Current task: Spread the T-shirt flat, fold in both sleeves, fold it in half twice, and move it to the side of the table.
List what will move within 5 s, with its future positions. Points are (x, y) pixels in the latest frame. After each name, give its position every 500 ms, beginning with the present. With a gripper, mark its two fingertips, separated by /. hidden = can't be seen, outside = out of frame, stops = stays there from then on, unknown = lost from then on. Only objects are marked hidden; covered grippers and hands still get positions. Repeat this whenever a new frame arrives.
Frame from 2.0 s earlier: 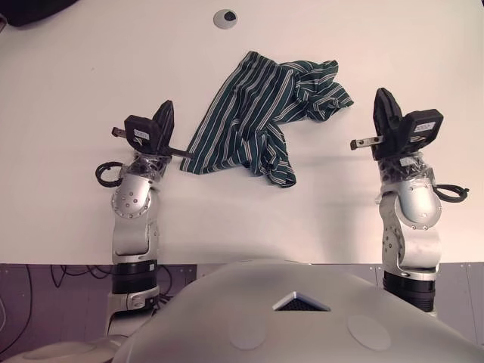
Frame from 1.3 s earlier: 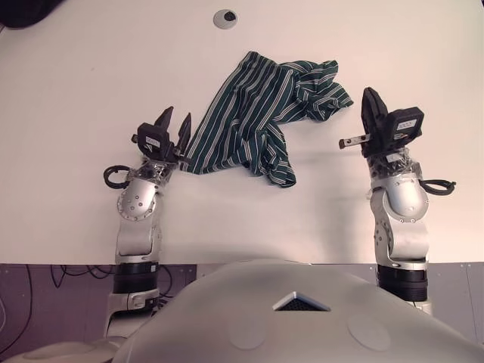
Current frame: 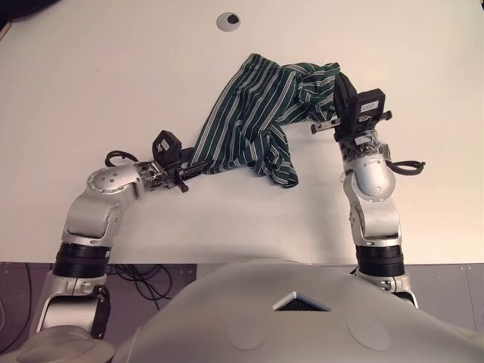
green striped T-shirt: (262, 116) (263, 115) (271, 120) (278, 125) (286, 129) (292, 162) (295, 175) (295, 174) (291, 146) (283, 63) (282, 32)
left gripper: (198, 149)/(212, 162) (207, 150)/(209, 154) (208, 145)/(209, 148) (210, 139)/(210, 143) (211, 134)/(211, 138) (207, 138)/(207, 142) (211, 138)/(211, 141) (214, 129)/(214, 133) (200, 95)/(200, 100) outside outside
right gripper: (337, 73)/(342, 73) (338, 73)/(343, 72) (323, 79)/(327, 75) (307, 85)/(312, 77) (292, 91)/(297, 80) (301, 112)/(315, 99) (306, 121)/(321, 109) (305, 123)/(315, 116) (326, 74)/(330, 68) outside outside

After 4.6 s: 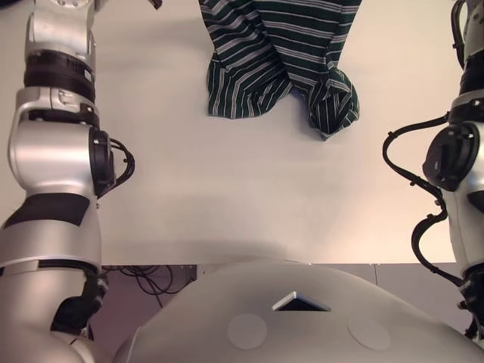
green striped T-shirt: (281, 44) (282, 29) (284, 14) (272, 73) (261, 131) (257, 155) (259, 155) (259, 155) (253, 152) (248, 148) (259, 143)
left gripper: outside outside outside outside (214, 232)/(216, 253) (204, 212)/(201, 234) (213, 107)/(211, 111) (188, 104)/(189, 110) (175, 112)/(175, 118) (162, 121)/(162, 126) (156, 109)/(157, 115)
right gripper: outside outside outside outside (296, 244)/(290, 225) (345, 190)/(341, 167) (343, 109)/(346, 105) (328, 116)/(330, 110) (333, 108)/(335, 102) (338, 99)/(340, 95) (345, 83)/(347, 79)

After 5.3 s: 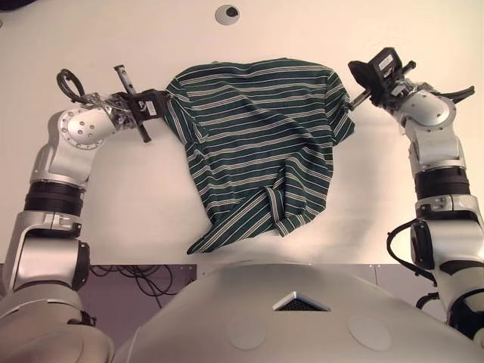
green striped T-shirt: (259, 142) (259, 142) (259, 142) (259, 142) (268, 135) (270, 133) (267, 132) (264, 131) (261, 129) (263, 126) (249, 124)
left gripper: (172, 95)/(174, 103) (200, 113)/(203, 135) (197, 123)/(199, 137) (195, 133)/(196, 138) (173, 131)/(174, 135) (199, 123)/(208, 141) (203, 121)/(212, 137) (198, 120)/(204, 129) (193, 119)/(197, 122) (192, 118)/(195, 121) (146, 119)/(150, 121)
right gripper: (348, 66)/(351, 62) (306, 91)/(309, 87) (305, 97)/(307, 92) (304, 102)/(306, 98) (315, 97)/(317, 92) stops

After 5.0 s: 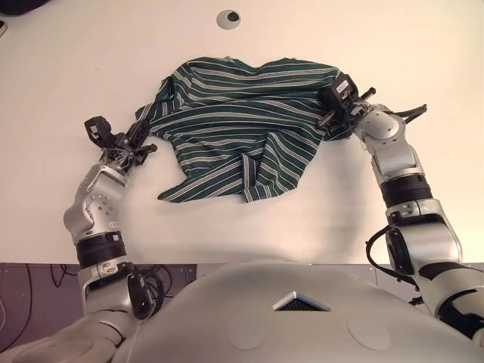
green striped T-shirt: (249, 124) (259, 124) (259, 123) (258, 129) (258, 135) (258, 133) (258, 133) (258, 135) (252, 132) (254, 133) (270, 154)
left gripper: (146, 119)/(150, 121) (144, 126)/(152, 129) (256, 128)/(259, 144) (282, 175)/(284, 186) (302, 225)/(302, 230) (288, 142)/(290, 149) (234, 135)/(235, 140) (228, 144)/(228, 149) (210, 141)/(211, 146) (221, 144)/(222, 152) (218, 147)/(218, 154)
right gripper: (317, 95)/(319, 90) (317, 88)/(320, 85) (301, 101)/(304, 97) (287, 94)/(289, 90) (273, 87)/(275, 82) (273, 78)/(275, 73) (289, 148)/(289, 143) (290, 229)/(290, 225) (304, 237)/(305, 234) (275, 202)/(275, 198) (301, 226)/(301, 222)

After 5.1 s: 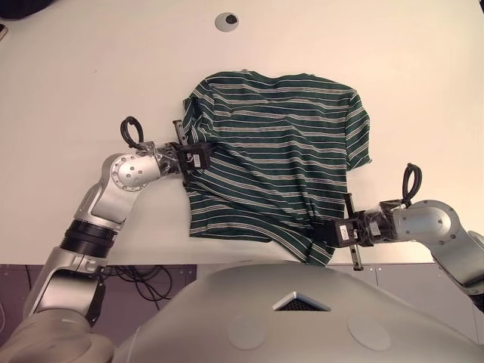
green striped T-shirt: (274, 159) (275, 161) (272, 159) (270, 152) (268, 150) (268, 151) (264, 152) (261, 153) (254, 155) stops
left gripper: (216, 147)/(217, 154) (224, 147)/(223, 156) (187, 105)/(192, 113) (171, 86)/(178, 96) (190, 127)/(194, 139) (223, 195)/(221, 207) (214, 207)/(213, 216) (202, 209)/(202, 215) (188, 199)/(187, 209) (165, 130)/(167, 136) (165, 117)/(170, 126)
right gripper: (309, 234)/(309, 229) (299, 124)/(300, 119) (283, 113)/(285, 108) (287, 102)/(289, 98) (287, 123)/(290, 119) (289, 164)/(291, 159) (304, 206)/(305, 201) (312, 229)/(312, 225) (314, 223)/(314, 220) (303, 186)/(304, 183) (291, 163)/(292, 160)

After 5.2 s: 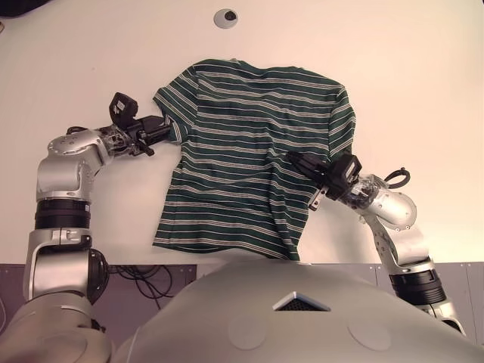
green striped T-shirt: (252, 154) (252, 154) (252, 154) (249, 152) (253, 153) (256, 153) (256, 153) (256, 153) (261, 154) (270, 159) (276, 162)
left gripper: (168, 119)/(173, 129) (169, 120)/(173, 130) (170, 122)/(172, 126) (173, 103)/(175, 109) (214, 100)/(216, 107) (224, 108)/(229, 118) (210, 121)/(217, 135) (197, 187)/(194, 202) (207, 211)/(206, 218) (226, 220)/(226, 226) (238, 225)/(237, 231)
right gripper: (287, 156)/(288, 153) (284, 159)/(285, 155) (277, 166)/(278, 162) (275, 161)/(277, 157) (275, 160)/(276, 155) (297, 155)/(302, 151) (355, 129)/(369, 126) (322, 139)/(331, 133) (342, 127)/(346, 125) (336, 113)/(339, 110) (332, 105)/(334, 101)

